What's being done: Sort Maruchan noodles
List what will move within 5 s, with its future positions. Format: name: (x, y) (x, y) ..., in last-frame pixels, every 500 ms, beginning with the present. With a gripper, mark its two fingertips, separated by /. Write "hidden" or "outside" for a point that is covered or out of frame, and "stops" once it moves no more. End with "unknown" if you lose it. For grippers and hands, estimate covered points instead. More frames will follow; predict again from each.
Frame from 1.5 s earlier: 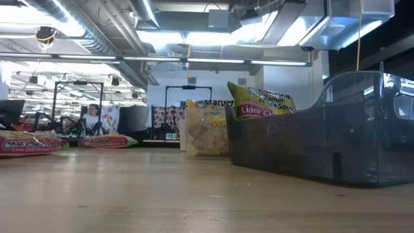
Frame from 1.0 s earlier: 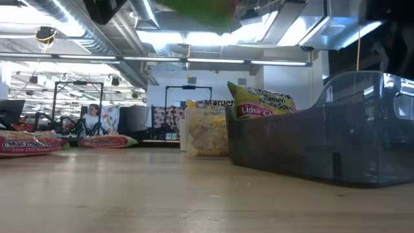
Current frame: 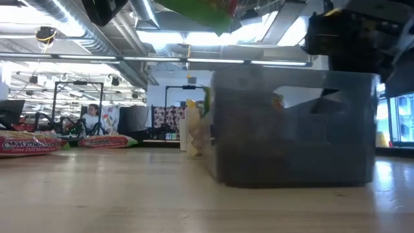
gray translucent plastic bin: (291, 128) (270, 127) (248, 126) (235, 126) (238, 126) (242, 126) stops
lime chili shrimp ramen packet: (244, 122) (237, 122) (230, 122) (226, 122) hidden hidden hidden hidden hidden hidden hidden
lime chili shrimp ramen packet: (197, 3) (201, 16) (205, 30) (210, 57) (220, 98) (226, 117) stops
robot's left gripper: outside outside (192, 40)/(192, 30) (198, 73)/(197, 67) (206, 103)/(205, 100) (213, 99)/(213, 95) (222, 92)/(225, 92) (237, 73)/(243, 68) (253, 74)/(259, 70) (260, 87)/(265, 84) (222, 27)/(224, 22)
robot's right gripper: (314, 110)/(314, 112) (298, 91)/(297, 93) (346, 66)/(345, 68) (349, 78)/(348, 79) (349, 78)/(349, 79) (349, 77)/(348, 79) (349, 77)/(348, 78) (348, 76)/(348, 78) (347, 74)/(347, 75) stops

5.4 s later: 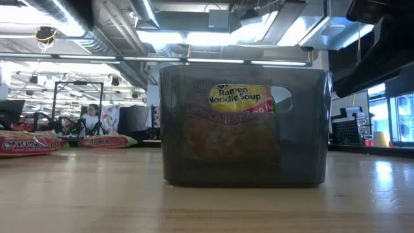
lime chili shrimp ramen packet: (27, 144) (27, 144) (27, 144) (39, 138) (23, 151) (28, 161) (54, 185) (75, 190) (142, 194) stops
robot's left gripper: (101, 29)/(101, 25) (31, 92)/(36, 92) (18, 129)/(18, 129) (33, 140)/(33, 140) (21, 90)/(20, 90) outside (27, 167)/(27, 166) outside (108, 141)/(107, 141) (111, 19)/(110, 19) outside
robot's right gripper: (346, 79)/(340, 86) (347, 77)/(338, 87) (346, 78)/(339, 87) (346, 78)/(339, 87) (347, 78)/(340, 87) (347, 77)/(339, 87) (347, 77)/(339, 86) (347, 77)/(339, 86) (346, 73)/(338, 84) outside/(335, 23) outside

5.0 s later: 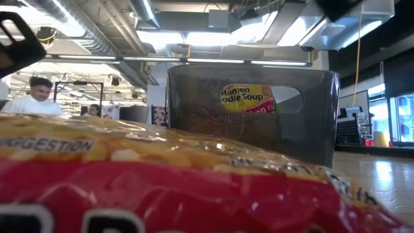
lime chili shrimp ramen packet: (142, 194) (161, 195) (198, 196) (259, 197) (259, 197) (292, 191) (374, 174) (408, 167) stops
robot's left gripper: outside outside (2, 84)/(1, 83) outside (44, 97)/(43, 96) (71, 93)/(71, 93) (79, 41)/(79, 40) outside outside stops
robot's right gripper: outside (146, 91)/(148, 93) (210, 113)/(210, 113) (341, 116)/(341, 116) (387, 45)/(387, 45) (395, 131)/(395, 131) outside outside outside outside outside

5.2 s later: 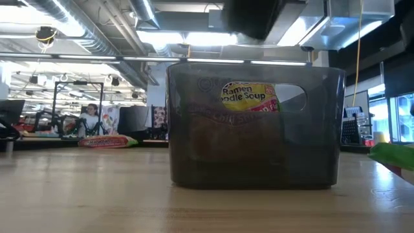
gray translucent plastic bin: (255, 126) (255, 126) (255, 126) (255, 126) (255, 126) (255, 126) (255, 126) (260, 126) (268, 126) stops
lime chili shrimp ramen packet: (408, 167) (402, 167) (411, 162) hidden (411, 74) hidden (231, 32) (236, 88) (238, 118) stops
robot's left gripper: outside outside outside outside outside outside outside outside outside outside (133, 64)/(133, 64)
robot's right gripper: outside outside outside outside outside outside (243, 1)/(243, 1) (248, 58)/(248, 58) (253, 90)/(251, 87) (284, 22)/(265, 29) (346, 32)/(329, 42)

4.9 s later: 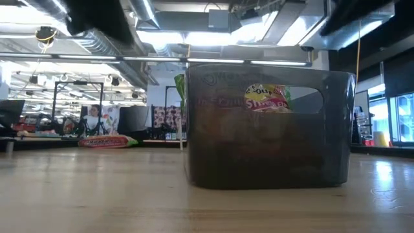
lime chili shrimp ramen packet: (107, 142) (107, 142) (108, 142) (108, 142) (96, 145) (87, 156) (81, 172) (107, 173) (119, 176) (184, 186) (260, 195)
robot's left gripper: (134, 42)/(134, 42) (127, 99)/(127, 99) (119, 124)/(119, 124) (114, 135)/(114, 135) (114, 137)/(114, 137) (69, 144)/(69, 144) (51, 146)/(51, 146) (185, 91)/(185, 91) outside outside (84, 168)/(84, 168)
robot's right gripper: (343, 10)/(324, 22) (331, 102)/(324, 102) (329, 119)/(324, 118) (329, 119)/(324, 119) (338, 124)/(331, 124) (412, 107)/(385, 118) outside outside outside outside outside

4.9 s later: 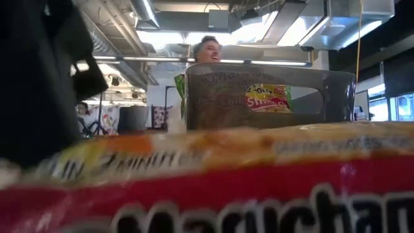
gray translucent plastic bin: (268, 126) (268, 126) (268, 126) hidden (268, 126) (268, 126) (255, 124) (249, 126) stops
lime chili shrimp ramen packet: (249, 194) (295, 196) (317, 191) (323, 149) (291, 191) (272, 168) (317, 139) (343, 19) hidden hidden hidden
robot's left gripper: (72, 193)/(72, 193) (168, 220)/(168, 220) (203, 187)/(203, 187) (272, 103)/(272, 103) (122, 61)/(122, 61) outside outside outside outside outside outside
robot's right gripper: outside outside outside outside/(398, 187) outside/(400, 206) (344, 44)/(353, 200) (354, 45)/(340, 135) outside outside outside outside

